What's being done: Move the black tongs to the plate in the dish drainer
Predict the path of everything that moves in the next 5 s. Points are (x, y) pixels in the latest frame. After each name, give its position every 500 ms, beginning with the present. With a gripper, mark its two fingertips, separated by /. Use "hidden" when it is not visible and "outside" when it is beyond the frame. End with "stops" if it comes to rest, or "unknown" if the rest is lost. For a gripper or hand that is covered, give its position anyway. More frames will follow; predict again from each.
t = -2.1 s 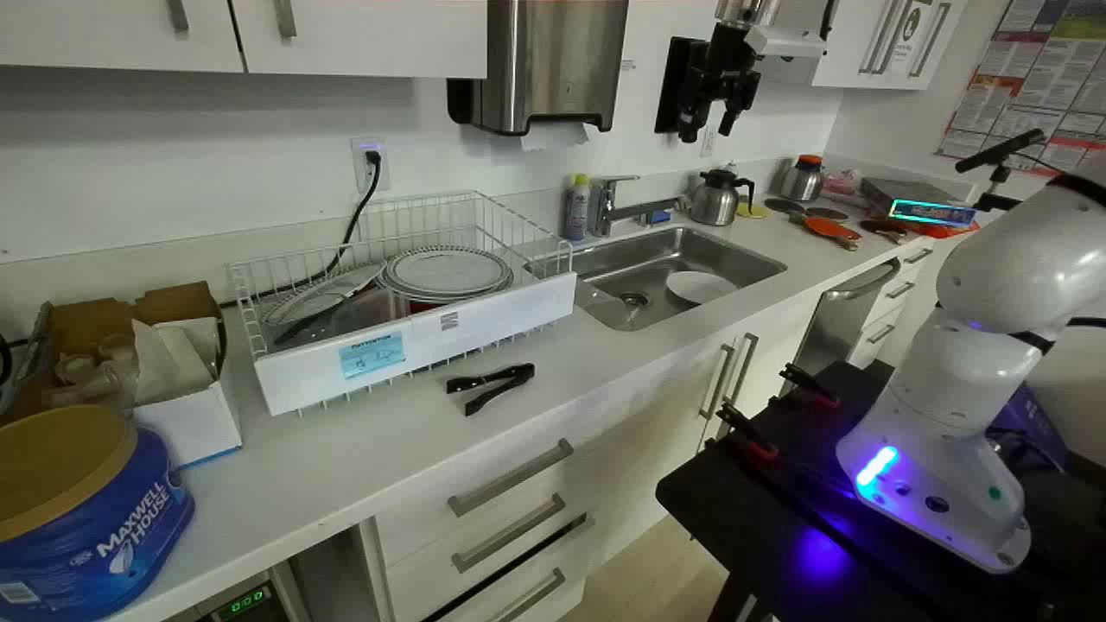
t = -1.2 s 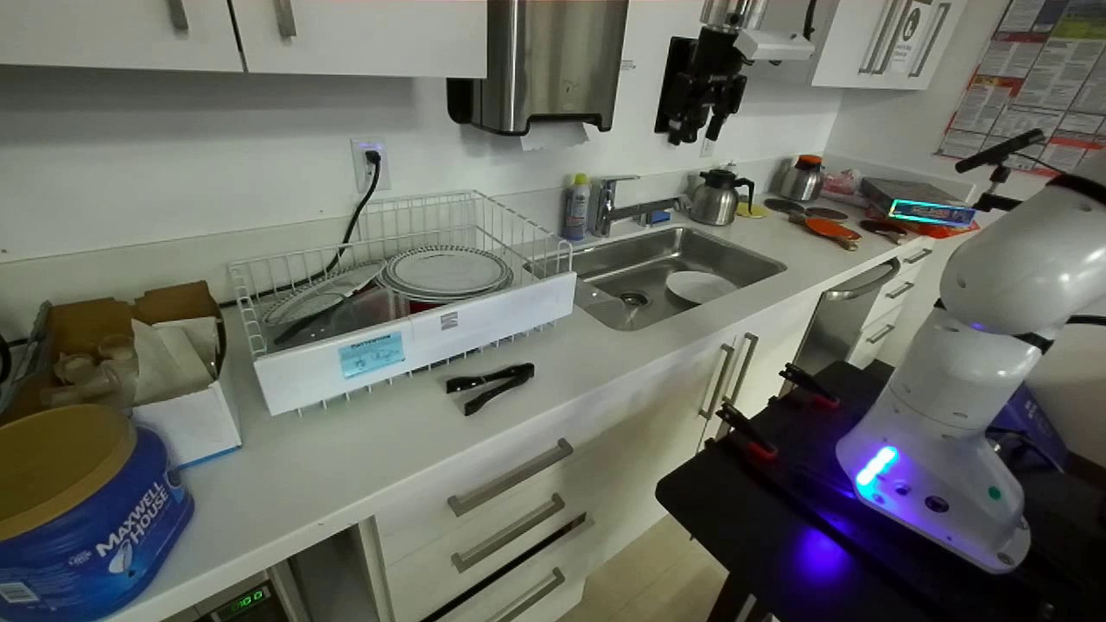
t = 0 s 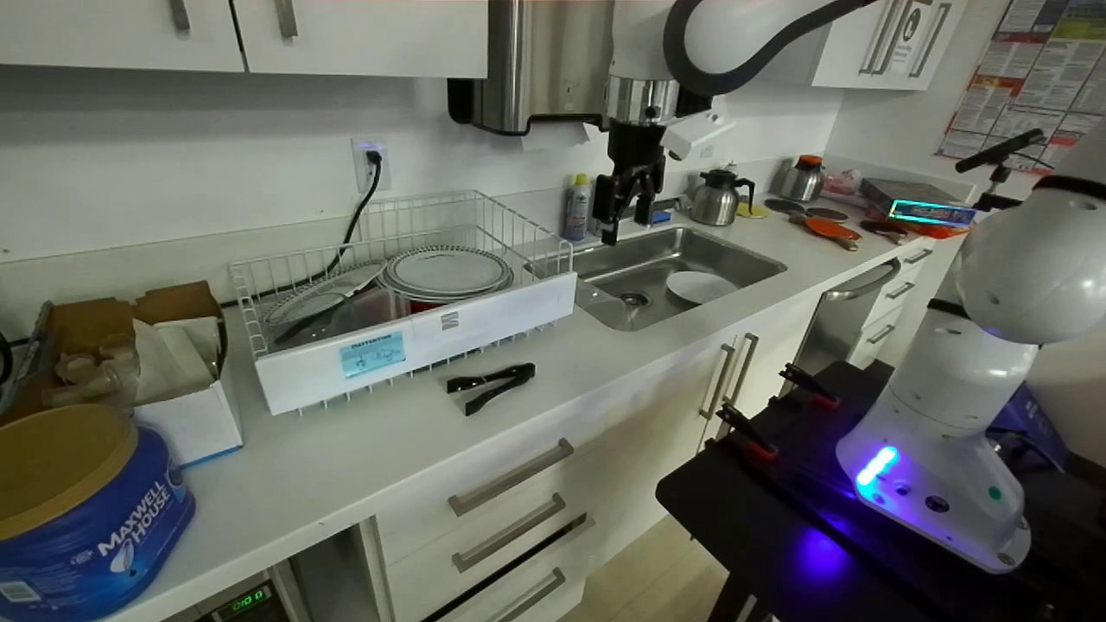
gripper: (638, 223)/(608, 242) (636, 226)/(608, 246) (585, 275)/(564, 301) (562, 335)/(563, 365) (557, 345)/(564, 375) (545, 343)/(568, 377) (506, 350)/(543, 380) (496, 356)/(535, 385) (506, 367)/(543, 394) (499, 377)/(536, 404) (499, 389)/(517, 403)

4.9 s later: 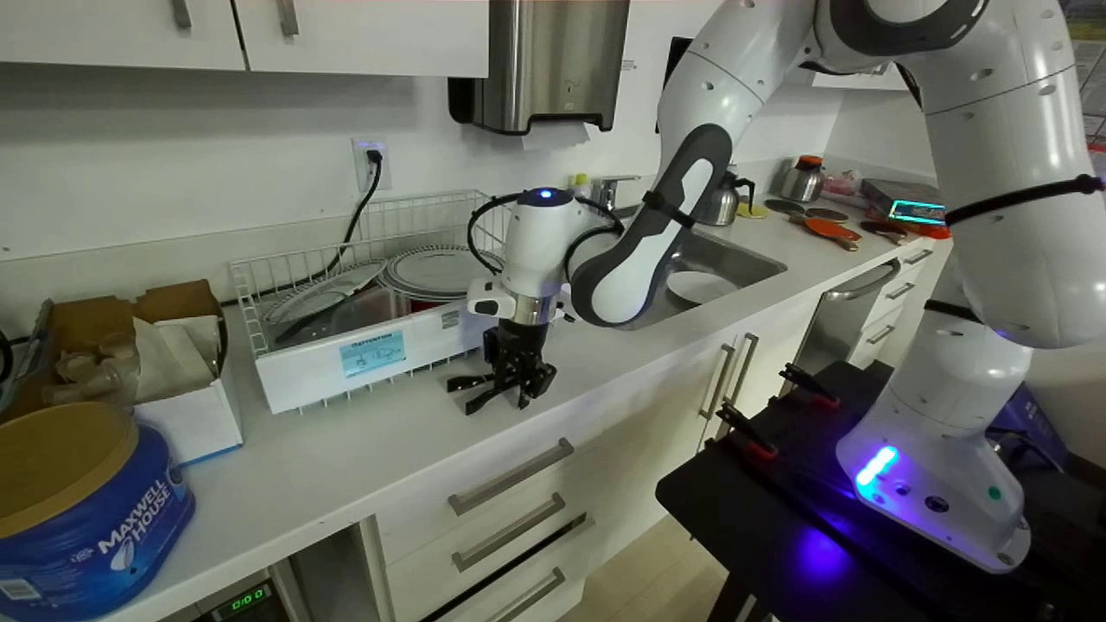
black tongs: (493, 385) (494, 389) (490, 355) (486, 319) (483, 295) (477, 264) (470, 246) (464, 250) (459, 254) (454, 263) (451, 271)
gripper: (499, 386)/(522, 404) (504, 396)/(507, 398) (499, 395)/(502, 398) (501, 360)/(504, 363) (491, 297)/(494, 301) (489, 292)/(492, 296) (471, 229)/(473, 233) (455, 246)/(456, 249) (453, 259)/(454, 263) (455, 266)/(456, 271) (447, 259)/(453, 287)

